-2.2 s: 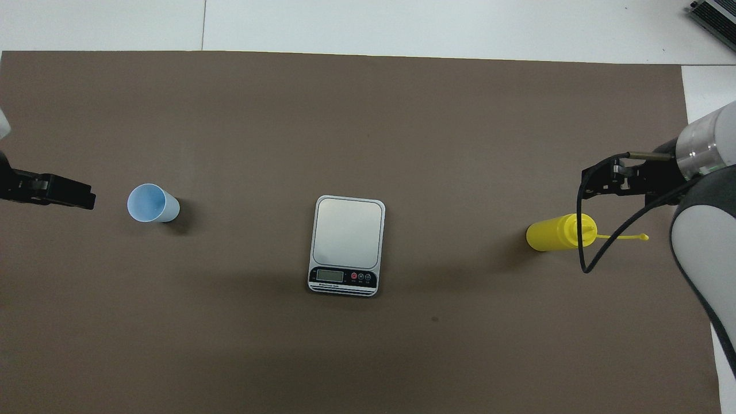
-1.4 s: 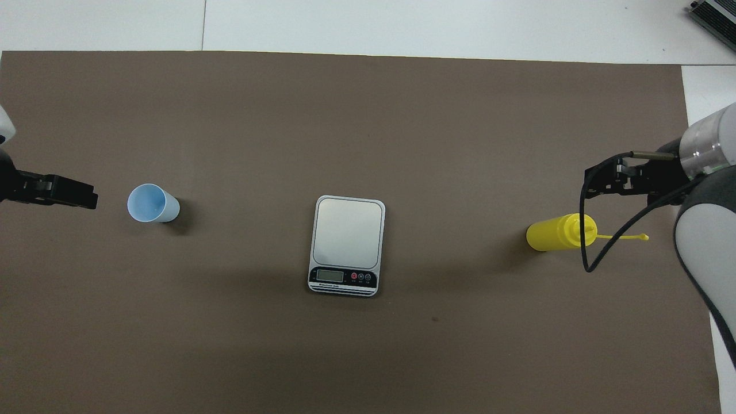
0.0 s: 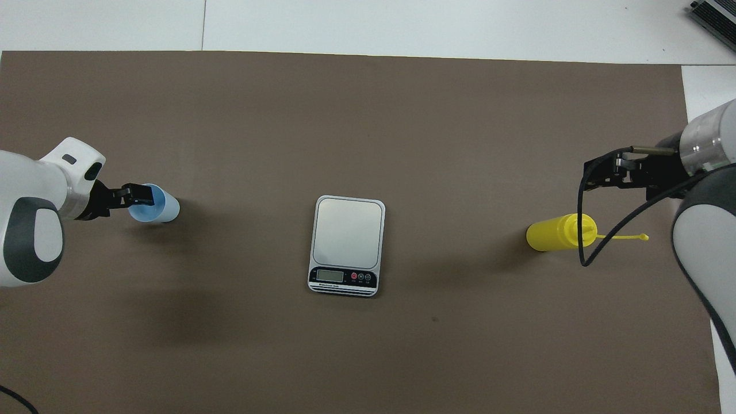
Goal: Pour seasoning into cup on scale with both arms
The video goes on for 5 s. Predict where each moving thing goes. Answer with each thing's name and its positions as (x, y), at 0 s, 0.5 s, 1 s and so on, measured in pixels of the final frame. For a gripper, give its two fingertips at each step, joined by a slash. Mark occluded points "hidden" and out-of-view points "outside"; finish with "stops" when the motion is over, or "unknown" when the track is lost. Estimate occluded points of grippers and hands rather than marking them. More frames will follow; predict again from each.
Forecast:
light blue cup: (153, 204) (154, 204) (152, 197) (178, 186) (266, 197) (332, 215) (344, 219) stops
robot's left gripper: (146, 198)/(105, 209) (150, 203)/(120, 211) (138, 205)/(137, 205) (143, 185)/(141, 185) (261, 199)/(259, 199) (316, 215)/(314, 215) (326, 219)/(325, 219) (326, 216)/(324, 216) (329, 210)/(305, 213) (257, 178)/(208, 184) (169, 185)/(114, 185)
robot's right gripper: (647, 192)/(588, 183) (645, 192)/(586, 184) (645, 192)/(586, 184) (645, 192)/(586, 184) (645, 192)/(586, 184) (649, 189)/(589, 187) (661, 189)/(603, 193) (661, 190)/(603, 195) (661, 190)/(603, 195) (678, 188)/(623, 199) (701, 185)/(660, 209)

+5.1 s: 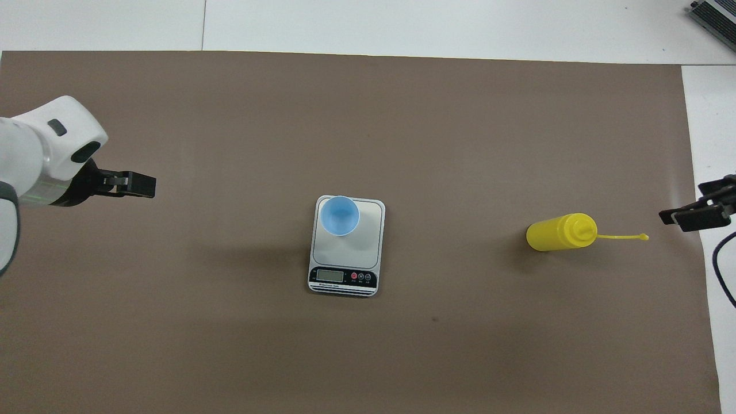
yellow squeeze bottle: (561, 232) (561, 232) (561, 232) (561, 232) (553, 229) (535, 222) (482, 202) (439, 206) (426, 203) (427, 193) (432, 193)
robot's left gripper: (150, 188)/(95, 187) (95, 184)/(32, 184) (80, 186)/(14, 185) (90, 189)/(25, 187) stops
robot's right gripper: (702, 189)/(664, 214) (670, 217)/(651, 249) (614, 230)/(602, 265) (576, 218)/(563, 253) (556, 215)/(542, 249) (530, 212)/(519, 236) (475, 192)/(466, 213) (428, 200)/(419, 222) (432, 196)/(425, 220) (442, 182)/(438, 204) (434, 182)/(435, 204)

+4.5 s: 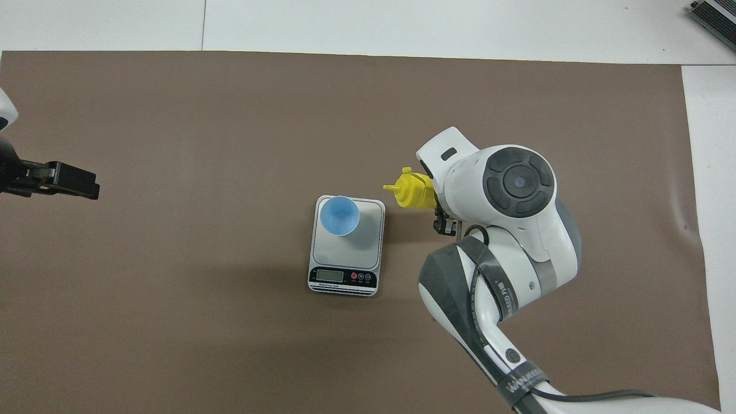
yellow squeeze bottle: (427, 193) (432, 193) (427, 186) (418, 177) (410, 173) (407, 175) (404, 176) (407, 173) (427, 175) (441, 173) (463, 162)
robot's right gripper: (442, 182)/(438, 205) (434, 182)/(436, 204) (426, 168)/(430, 191) (412, 163)/(420, 184) (407, 155)/(417, 176) (403, 162)/(413, 182) (401, 161)/(412, 181) (400, 159)/(410, 179) (423, 159)/(428, 182) (456, 162)/(452, 185) (473, 163)/(466, 185)

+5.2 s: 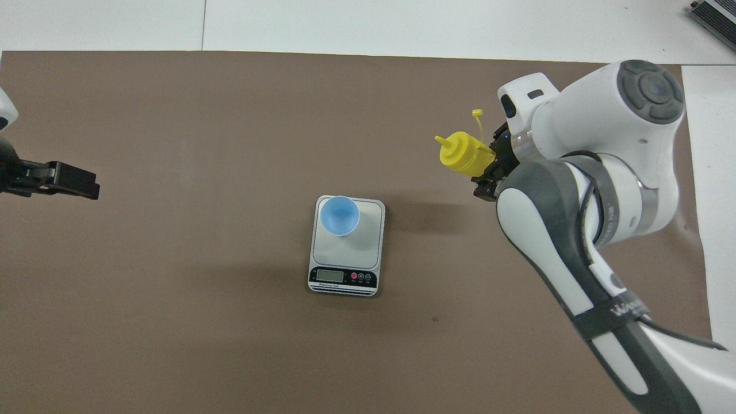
yellow squeeze bottle: (473, 158) (497, 158) (515, 165) (519, 173) (519, 176) (525, 179) (528, 181) stops
robot's right gripper: (482, 159)/(475, 181) (497, 152)/(489, 172) (512, 162)/(506, 181) (506, 167)/(499, 185) (510, 168)/(502, 185) (524, 156)/(507, 192) (542, 157)/(526, 195) (567, 167)/(556, 209) (616, 163)/(604, 208) (634, 166)/(614, 210) (629, 166)/(593, 202)

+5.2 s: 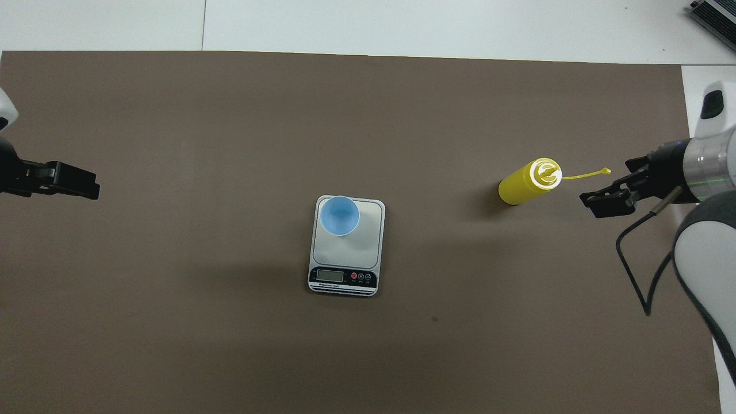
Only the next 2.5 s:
robot's right gripper: (627, 167)/(584, 198) (621, 179)/(565, 192) (632, 197)/(573, 196) (637, 202)/(578, 200) (638, 199)/(580, 196) (646, 200)/(586, 198)

